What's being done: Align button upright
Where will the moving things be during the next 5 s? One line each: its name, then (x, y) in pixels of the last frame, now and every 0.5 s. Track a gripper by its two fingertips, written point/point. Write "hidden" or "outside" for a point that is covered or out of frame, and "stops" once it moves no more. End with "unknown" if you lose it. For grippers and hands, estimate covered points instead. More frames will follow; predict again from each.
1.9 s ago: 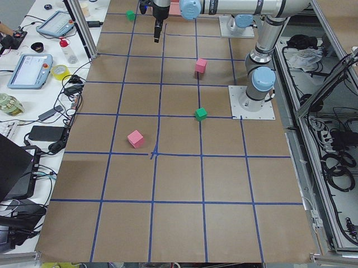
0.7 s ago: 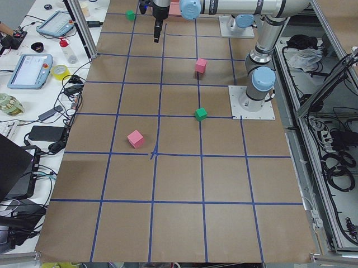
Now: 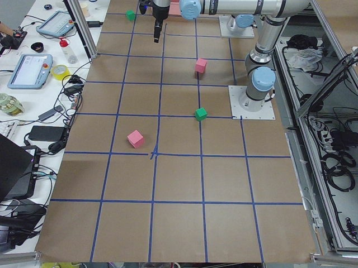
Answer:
robot's right gripper: outside outside outside outside outside (169, 6)/outside (170, 7)/(173, 0) (172, 8)/(175, 2) (172, 8)/(173, 5) outside outside

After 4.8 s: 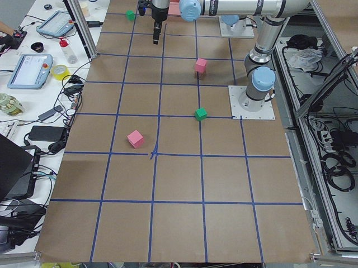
yellow-capped push button: hidden hidden hidden hidden (143, 40) (144, 44) (145, 51) (147, 56) (151, 57) (154, 57) (155, 58)
robot's left gripper: (156, 44)/(158, 33) (156, 44)/(157, 33) (156, 44)/(157, 33) (155, 45)/(157, 34) (155, 45)/(157, 34) (155, 45)/(157, 34) (155, 45)/(157, 34) (155, 45)/(157, 34) (156, 47)/(158, 36) (156, 53)/(157, 42) (159, 60)/(160, 50)
robot's right gripper: outside outside (157, 1)/(158, 0) (153, 21)/(153, 20) (151, 38)/(152, 38) (152, 50)/(152, 50) (152, 57)/(152, 57) (153, 59)/(154, 59) (158, 61)/(159, 60) (158, 60)/(163, 59) (153, 55)/(165, 53)

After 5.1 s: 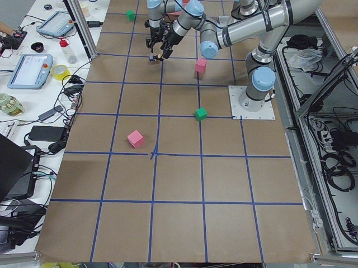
yellow-capped push button: (155, 58) (155, 58) (155, 58) (155, 58) (155, 58) (155, 58) (155, 58) (154, 56) (152, 53) (151, 50) (152, 48)
robot's left gripper: (161, 61)/(161, 51) (170, 67)/(170, 56) (173, 59)/(174, 49) (177, 56)/(180, 47) (173, 56)/(175, 48) (164, 59)/(166, 51) (159, 60)/(160, 52) (158, 62)/(159, 55) (158, 60)/(158, 56) (154, 54)/(156, 51) (155, 51)/(156, 47)
robot's right gripper: (153, 53)/(164, 49) (155, 38)/(161, 30) (160, 22)/(161, 13) (168, 11)/(167, 2) (169, 5)/outside outside outside outside stops

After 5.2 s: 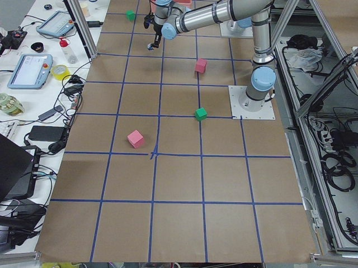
yellow-capped push button: (152, 46) (155, 47) (157, 50) (160, 51) stops
robot's left gripper: (156, 49)/(158, 45) (159, 47)/(160, 42) (161, 49)/(160, 44) (164, 49)/(162, 44) (166, 50)/(164, 45) (167, 51)/(165, 46) (166, 54)/(163, 43) (162, 57)/(162, 45) (169, 50)/(172, 40) (170, 42)/(173, 32) (165, 42)/(168, 33)

